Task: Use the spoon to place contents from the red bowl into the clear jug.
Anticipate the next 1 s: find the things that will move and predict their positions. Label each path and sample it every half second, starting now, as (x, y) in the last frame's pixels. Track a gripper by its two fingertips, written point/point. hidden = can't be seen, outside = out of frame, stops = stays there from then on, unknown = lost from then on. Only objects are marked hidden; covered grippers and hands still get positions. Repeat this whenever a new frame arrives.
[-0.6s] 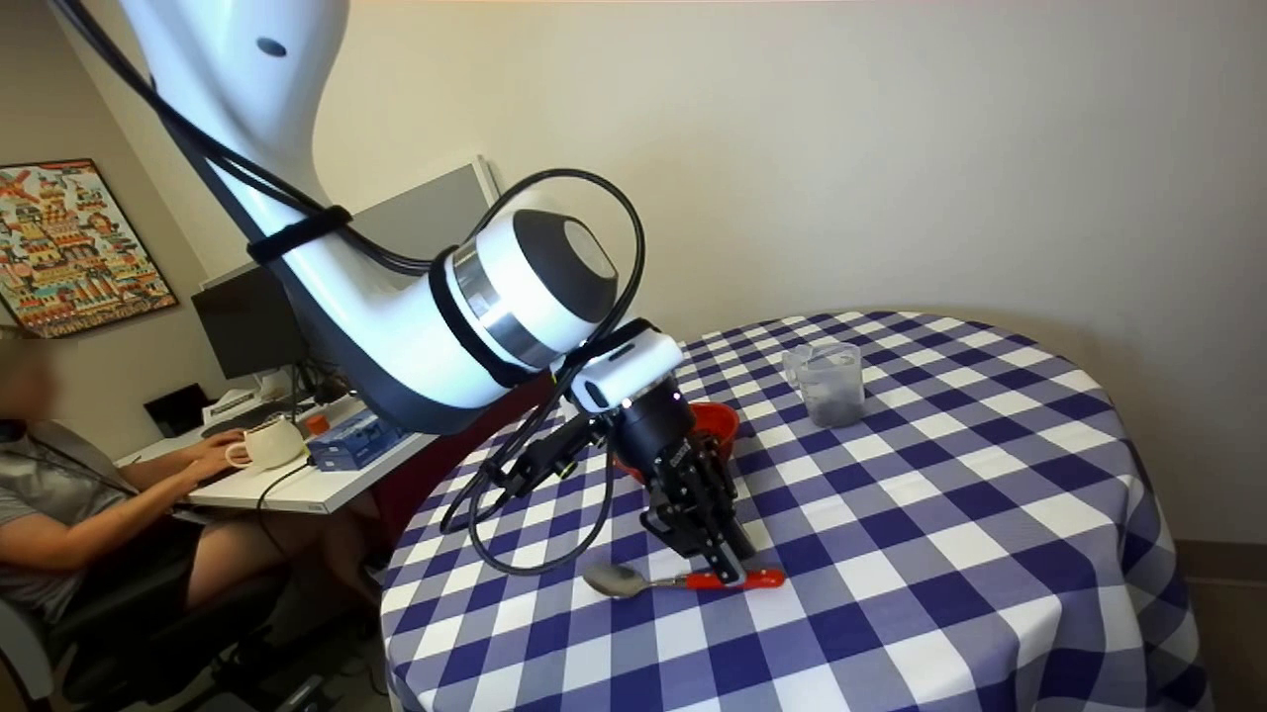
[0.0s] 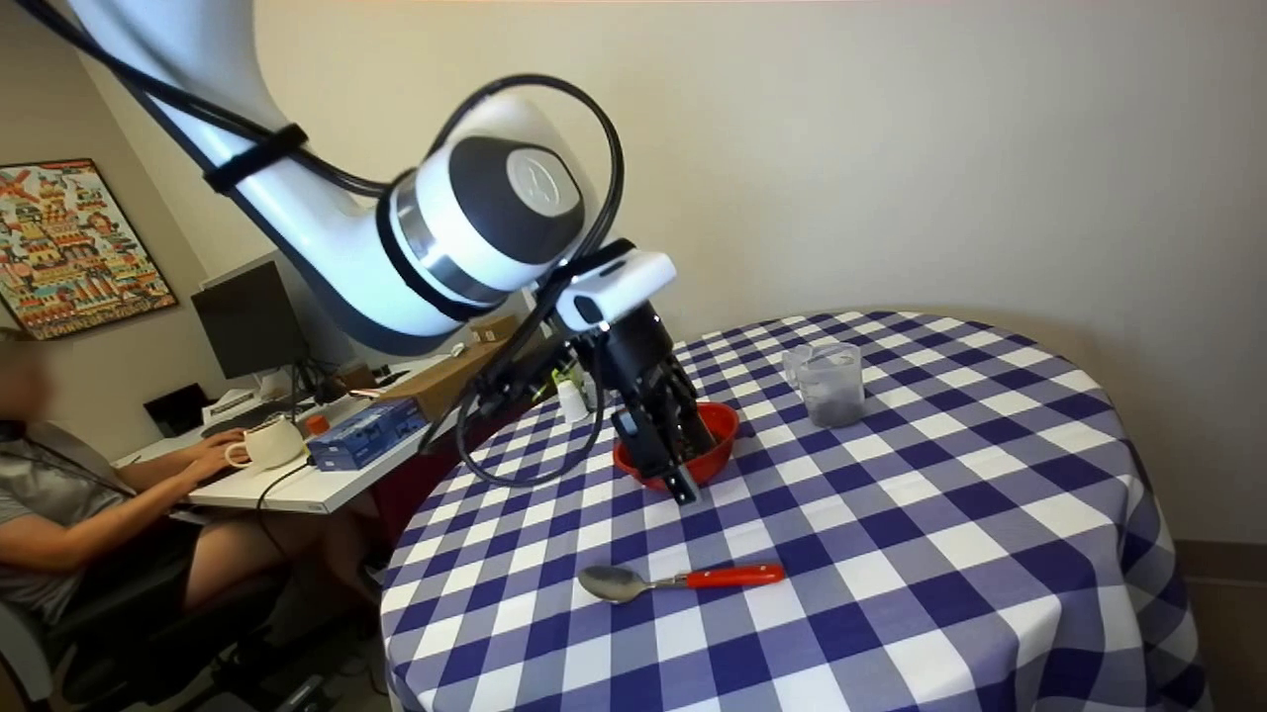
gripper: (697, 502)/(707, 452) (598, 412)/(593, 379) (527, 324)/(509, 312)

